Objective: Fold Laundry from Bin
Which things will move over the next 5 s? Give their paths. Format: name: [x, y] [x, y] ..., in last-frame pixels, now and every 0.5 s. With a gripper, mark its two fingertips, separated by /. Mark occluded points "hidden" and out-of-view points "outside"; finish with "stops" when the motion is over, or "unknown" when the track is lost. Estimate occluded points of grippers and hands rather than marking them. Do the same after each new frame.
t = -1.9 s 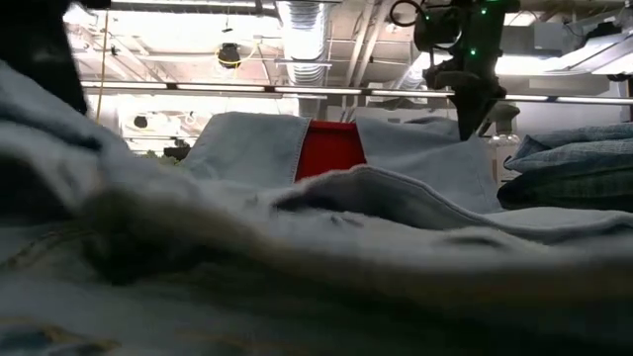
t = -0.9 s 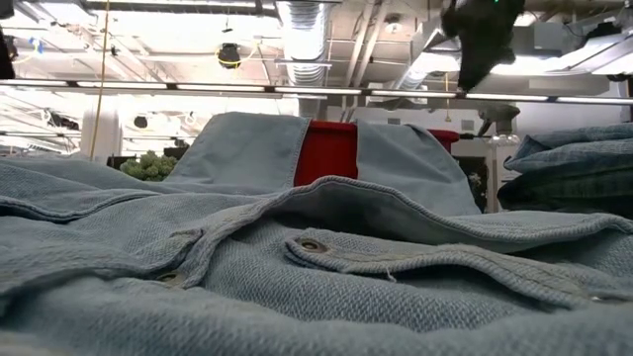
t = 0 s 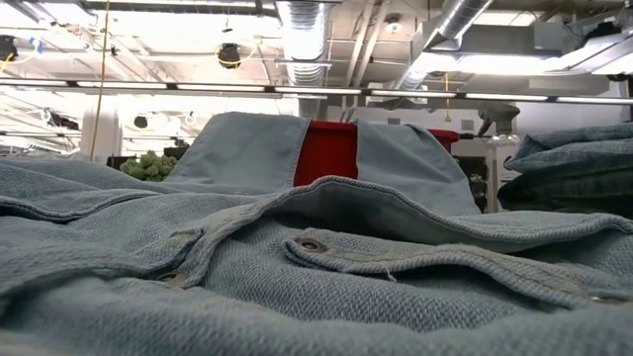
light blue jeans: [302, 251] [302, 251] [304, 250] [303, 226] [261, 139] [234, 131] [211, 136] [183, 134] [188, 131] [193, 150] [193, 145]
robot's left gripper: outside outside outside [19, 42]/outside [91, 182]/[97, 155] [79, 183]/[84, 146] outside outside outside [115, 236]/[115, 236] outside
robot's right gripper: outside outside/[584, 103] outside/[530, 343] [543, 180]/[532, 179] [462, 53]/[455, 55] outside outside outside outside outside outside

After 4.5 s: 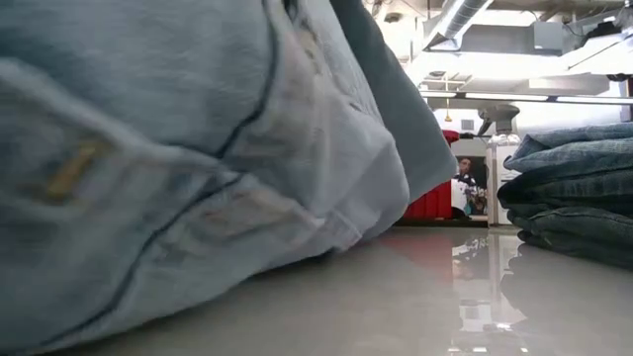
light blue jeans: [193, 150] [193, 145] [190, 143] [187, 134] [177, 134] [164, 147] [154, 164] [152, 167] [151, 170] stops
robot's left gripper: [115, 236]/[115, 236] outside outside outside outside outside outside outside outside outside outside

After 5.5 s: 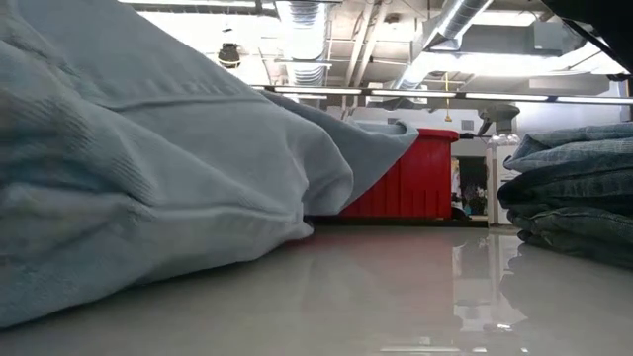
light blue jeans: [150, 164] [151, 173] [151, 182] [158, 209] [158, 210] [158, 210] [158, 210] [156, 209] [153, 204] [158, 195] [161, 198]
robot's right gripper: outside outside outside outside [366, 124]/[336, 128] [394, 178]/[365, 180] [387, 192]/[368, 188] [346, 163]/[345, 163] [249, 97]/[249, 97] [251, 54]/[251, 54] [319, 83]/[318, 82]

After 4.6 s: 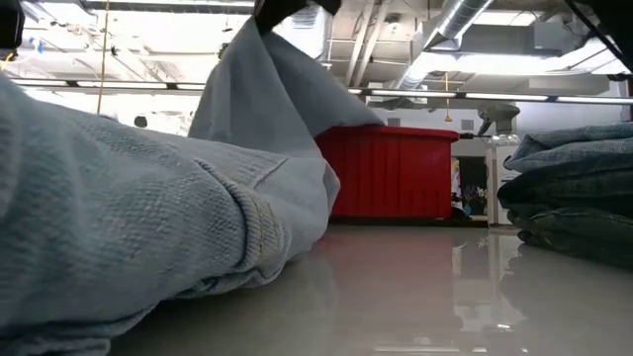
robot's left gripper: outside outside outside outside [66, 47]/[66, 47] [98, 149]/[92, 143] [145, 145]/[130, 121] [159, 167]/[140, 165] [150, 155]/[146, 157] [75, 160]/[74, 160] [34, 147]/[34, 147]
robot's right gripper: [253, 43]/[253, 42] [307, 70]/[307, 69] [327, 54]/[327, 54] [281, 80]/[281, 80] [267, 75]/[267, 75] [271, 79]/[271, 79] [274, 84]/[274, 84] [274, 87]/[274, 87] [275, 87]/[275, 87] [254, 77]/[254, 77] [236, 95]/[237, 95]

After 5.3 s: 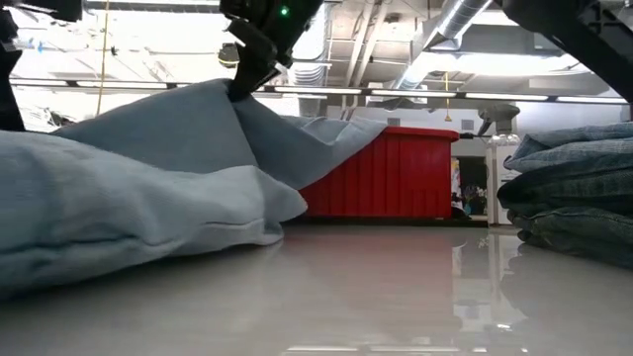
robot's left gripper: [18, 143]/[18, 143] [22, 118]/[23, 119] [57, 53]/[64, 49] [157, 42]/[166, 36] [163, 136]/[168, 135] [136, 189]/[141, 190] [135, 198]/[140, 199] [135, 198]/[140, 199] [135, 198]/[140, 199] [128, 206]/[133, 207] [122, 214]/[126, 214]
robot's right gripper: [234, 99]/[238, 99] [241, 109]/[256, 109] [246, 114]/[262, 113] [251, 117]/[265, 115] [245, 114]/[258, 115] [273, 112]/[280, 117] [342, 122]/[322, 114] [366, 156]/[344, 150] [364, 144]/[364, 144] [319, 84]/[319, 84] [297, 85]/[298, 82]

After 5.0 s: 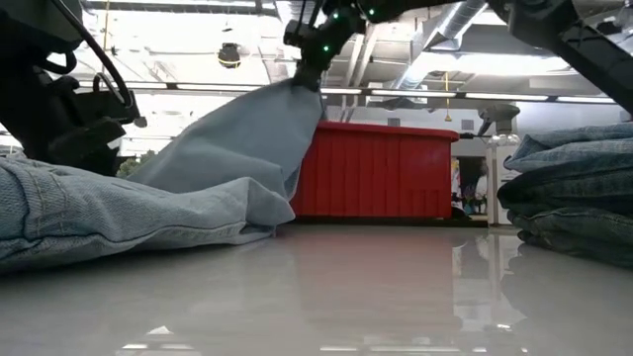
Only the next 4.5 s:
robot's left gripper: [122, 214]/[126, 214] [125, 212]/[129, 212] [119, 217]/[123, 217] [155, 186]/[160, 179] [166, 121]/[177, 116] [192, 147]/[211, 143] [177, 156]/[197, 159] [153, 176]/[174, 180] [155, 210]/[177, 209] [167, 234]/[187, 233]
robot's right gripper: [297, 85]/[298, 82] [295, 64]/[309, 51] [293, 62]/[308, 56] [291, 88]/[310, 104] [321, 68]/[339, 86] [351, 42]/[367, 64] [351, 31]/[365, 57] [349, 27]/[364, 58] [301, 132]/[322, 156] [257, 169]/[277, 188]

